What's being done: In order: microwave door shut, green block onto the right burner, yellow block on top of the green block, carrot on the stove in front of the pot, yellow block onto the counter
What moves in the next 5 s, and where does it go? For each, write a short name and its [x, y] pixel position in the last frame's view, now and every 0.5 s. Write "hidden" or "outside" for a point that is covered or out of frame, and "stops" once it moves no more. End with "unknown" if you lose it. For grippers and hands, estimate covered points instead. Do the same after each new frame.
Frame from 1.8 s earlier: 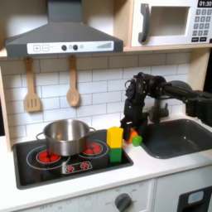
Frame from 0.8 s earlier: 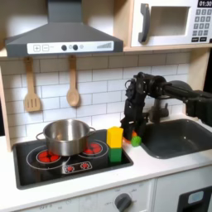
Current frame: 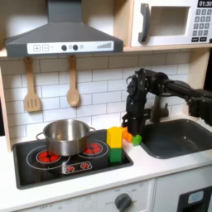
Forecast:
orange toy carrot: [130, 135] [129, 135] [129, 135] [129, 135] [129, 135] [129, 135] [127, 136] [127, 135] [130, 131] [133, 131] [139, 132]
gripper: [134, 131] [135, 131] [134, 128] [130, 128] [130, 131] [130, 133] [125, 137] [125, 138] [128, 134] [133, 131] [140, 134]

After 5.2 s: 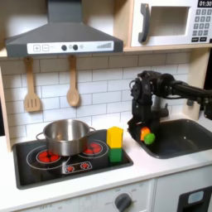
orange toy carrot: [142, 133] [147, 138] [144, 140] [141, 139] [142, 136] [124, 136] [106, 141] [90, 147] [74, 153] [66, 157] [59, 161]
gripper: [142, 135] [149, 139] [145, 143] [141, 143] [144, 139] [125, 139] [106, 143] [87, 149] [74, 156] [66, 160] [58, 165]

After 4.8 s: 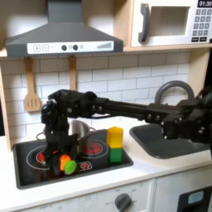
orange toy carrot: [61, 161] [57, 161] [55, 162] [56, 161] [56, 162] [55, 162] [56, 162] [56, 161] [54, 163] [56, 162] [56, 162]
gripper: [61, 163] [56, 165] [56, 165] [58, 157] [60, 143] [72, 132] [92, 126] [99, 125] [105, 127] [112, 125] [116, 124]

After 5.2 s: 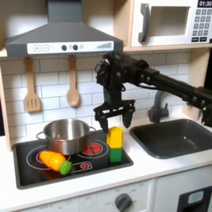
yellow block: [115, 137] [115, 137] [115, 137] [115, 137] [125, 142] [131, 146] [138, 150] [143, 153] stops
gripper: [116, 124] [116, 125] [116, 126] [114, 128] [117, 131] [117, 131] [117, 134] [110, 139] [110, 144] [111, 147] [112, 152]

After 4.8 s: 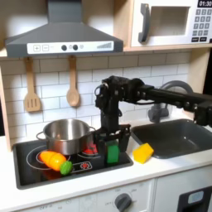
green block: [112, 152] [112, 152] [111, 152] [110, 149] [109, 148] [109, 149] [109, 149] [109, 149] [109, 147] [109, 146] [109, 145]

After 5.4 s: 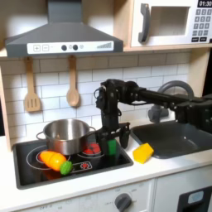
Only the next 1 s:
gripper: [113, 146] [117, 137] [117, 129]

